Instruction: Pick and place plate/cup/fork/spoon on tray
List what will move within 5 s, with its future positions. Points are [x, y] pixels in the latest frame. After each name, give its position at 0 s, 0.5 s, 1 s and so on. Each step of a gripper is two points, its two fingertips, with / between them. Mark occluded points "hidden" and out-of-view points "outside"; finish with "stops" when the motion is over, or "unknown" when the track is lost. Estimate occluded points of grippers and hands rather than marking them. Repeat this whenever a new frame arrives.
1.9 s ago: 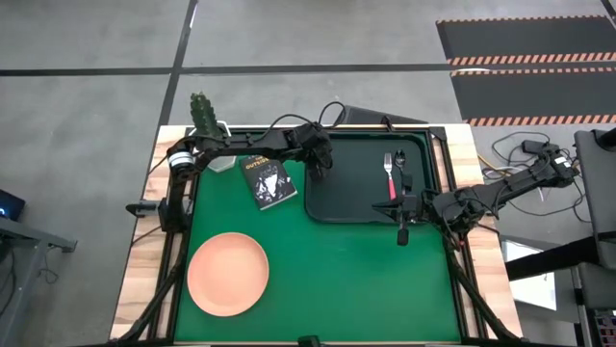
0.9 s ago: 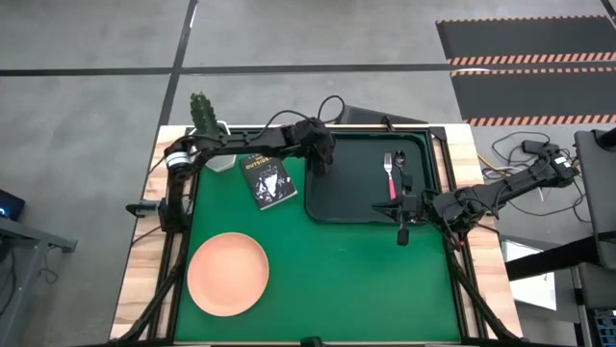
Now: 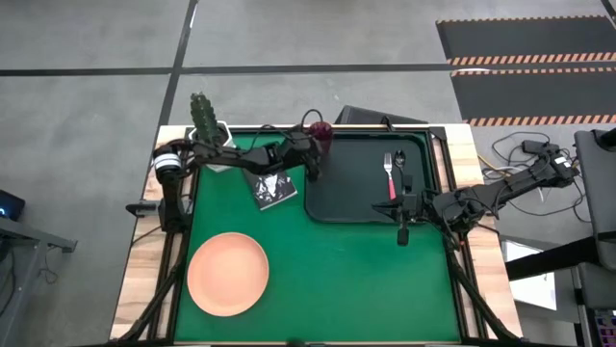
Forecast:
peach round plate: [228, 274] [228, 274] [228, 274] [228, 274] [228, 274] [231, 269] [244, 249] [266, 249] [306, 236] [338, 205] [346, 183]
left gripper: [306, 145]/[308, 166] [296, 173]/[295, 195] [281, 209]/[277, 231] [255, 266]/[244, 282] [253, 275]/[239, 279] [253, 282]/[246, 280] [255, 276]/[251, 276] [266, 275]/[263, 275] [290, 260]/[288, 262] [319, 226]/[317, 228] [329, 201]/[328, 204]
right gripper: [372, 205]/[372, 207] [372, 205]/[372, 207] [372, 205]/[372, 207] [372, 204]/[372, 206] [372, 202]/[372, 204] [372, 202]/[372, 204] [372, 202]/[372, 204] [372, 204]/[372, 206] [373, 211]/[373, 213] [380, 226]/[380, 228] [385, 233]/[385, 236]

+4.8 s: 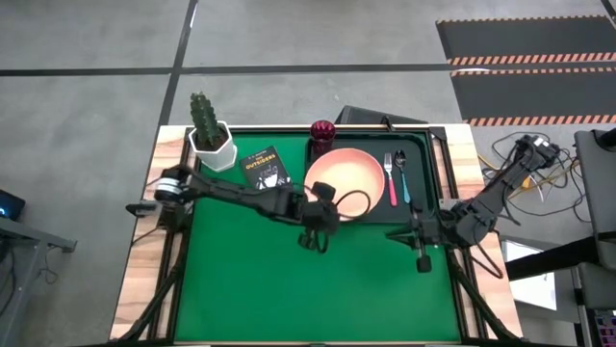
left gripper: [327, 202]/[325, 205] [333, 198]/[331, 201] [338, 194]/[337, 197] [336, 194]/[335, 197] [334, 195]/[333, 198] [334, 196]/[333, 199] [334, 196]/[332, 204] [331, 197]/[327, 211] [319, 209]/[315, 223] [297, 214]/[297, 225] [277, 206]/[276, 216]
right gripper: [385, 233]/[385, 236] [385, 234]/[385, 237] [385, 234]/[385, 237] [385, 234]/[385, 237] [385, 234]/[385, 237] [385, 234]/[385, 237] [385, 234]/[385, 237] [385, 234]/[385, 237] [382, 230]/[382, 233] [373, 222]/[373, 225] [369, 210]/[367, 217]

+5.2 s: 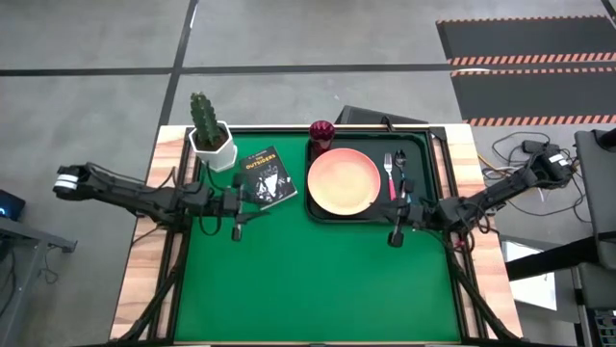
left gripper: [270, 203]/[269, 213] [262, 200]/[262, 209] [252, 194]/[252, 203] [249, 192]/[250, 201] [251, 193]/[252, 201] [253, 195]/[254, 204] [253, 195]/[255, 203] [254, 194]/[256, 202] [259, 199]/[260, 207] [263, 203]/[263, 212] [263, 207]/[263, 216]
right gripper: [371, 203]/[368, 213] [385, 200]/[384, 205] [388, 191]/[388, 196] [387, 184]/[386, 188] [398, 182]/[397, 184] [398, 188]/[397, 192] [395, 194]/[394, 197] stops

